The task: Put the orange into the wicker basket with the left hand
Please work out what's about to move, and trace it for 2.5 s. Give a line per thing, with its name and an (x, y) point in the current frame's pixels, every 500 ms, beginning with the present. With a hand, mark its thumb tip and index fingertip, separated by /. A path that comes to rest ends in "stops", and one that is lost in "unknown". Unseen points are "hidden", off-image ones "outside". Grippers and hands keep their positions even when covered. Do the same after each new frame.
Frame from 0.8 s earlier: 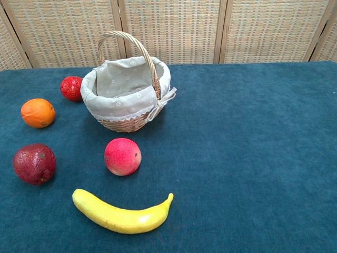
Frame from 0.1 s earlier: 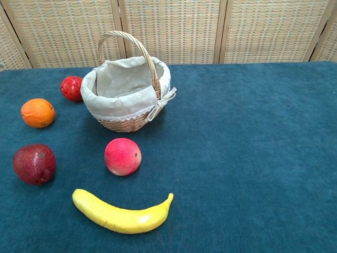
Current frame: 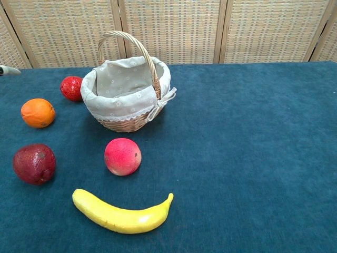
orange: (38, 113) (38, 113) (31, 99) (60, 58) (112, 96) (130, 103)
robot hand: (0, 113)/(21, 73) (36, 126)/(52, 87) (34, 109)/(40, 85) (63, 72)/(71, 41) (98, 73)/(102, 14) (29, 59)/(18, 0)

